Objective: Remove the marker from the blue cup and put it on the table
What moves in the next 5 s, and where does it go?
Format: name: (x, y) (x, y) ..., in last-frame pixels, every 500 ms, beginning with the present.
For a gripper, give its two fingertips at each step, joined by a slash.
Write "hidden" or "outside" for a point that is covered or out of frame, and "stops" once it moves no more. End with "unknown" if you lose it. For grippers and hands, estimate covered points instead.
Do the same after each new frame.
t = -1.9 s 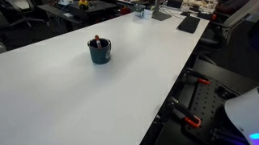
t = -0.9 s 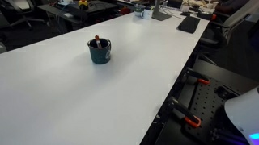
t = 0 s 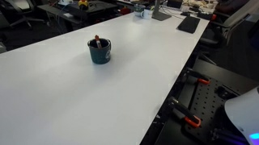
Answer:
gripper: outside outside outside outside outside outside outside (114, 2)/outside (113, 2)/(113, 0) (109, 8)/(111, 6) (105, 19)/(109, 16)

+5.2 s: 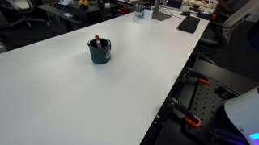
gripper: (105, 19)/(109, 16) (103, 21)/(109, 17) (99, 22)/(107, 16) (98, 23)/(106, 17) (99, 29)/(107, 23) (99, 37)/(107, 29) (99, 36)/(107, 29) (99, 28)/(108, 21) (98, 27)/(108, 20) (99, 29)/(110, 21) (99, 30)/(110, 22)

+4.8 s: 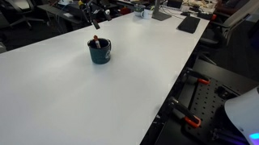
gripper: (99, 29)/(110, 21) (99, 31)/(111, 23) (96, 32)/(109, 24) (93, 37)/(107, 28) (94, 38)/(107, 29) (97, 40)/(107, 34) (98, 40)/(107, 34) (91, 39)/(103, 30) (94, 39)/(103, 33) (97, 38)/(102, 35) (92, 39)/(104, 32)

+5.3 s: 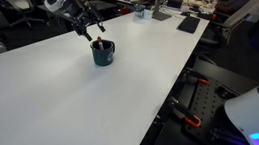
dark teal mug: (102, 53) (104, 53) (106, 53) (106, 52) (104, 52) (104, 52) (104, 52) (104, 52) (106, 52) (107, 52) (108, 53)
gripper: (91, 41)/(104, 32) (95, 43)/(103, 38) (99, 43)/(102, 41) (98, 42)/(101, 40) (91, 25)/(94, 24) (86, 23)/(94, 19) (88, 36)/(101, 28) (94, 39)/(108, 31) (97, 40)/(109, 33) (97, 41)/(111, 33) (98, 43)/(112, 34)

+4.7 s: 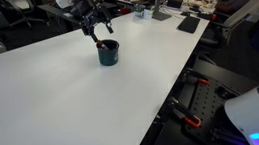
gripper: (97, 42)/(111, 34) (98, 43)/(112, 35) (102, 44)/(110, 40) (105, 44)/(109, 43) (103, 45)/(111, 41) (104, 45)/(109, 43) (96, 37)/(110, 31) (95, 37)/(110, 29) (96, 37)/(112, 30) (98, 39)/(114, 31) (98, 39)/(114, 31)

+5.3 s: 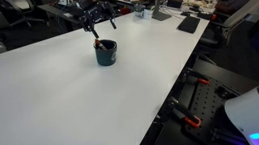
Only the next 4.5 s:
red-capped marker: (104, 48) (104, 48) (104, 48) (105, 49) (109, 49) (113, 49) (113, 49) (110, 44) (107, 26) (111, 11)
dark teal mug: (105, 52) (105, 52) (105, 52) (106, 53) (110, 53) (113, 53) stops
gripper: (98, 38)/(115, 30) (96, 36)/(112, 27) (94, 38)/(111, 29) (96, 42)/(112, 33) (100, 43)/(112, 36) (106, 42)/(109, 40) (106, 41)/(109, 40) (104, 37)/(106, 36) (100, 16)/(103, 16) outside

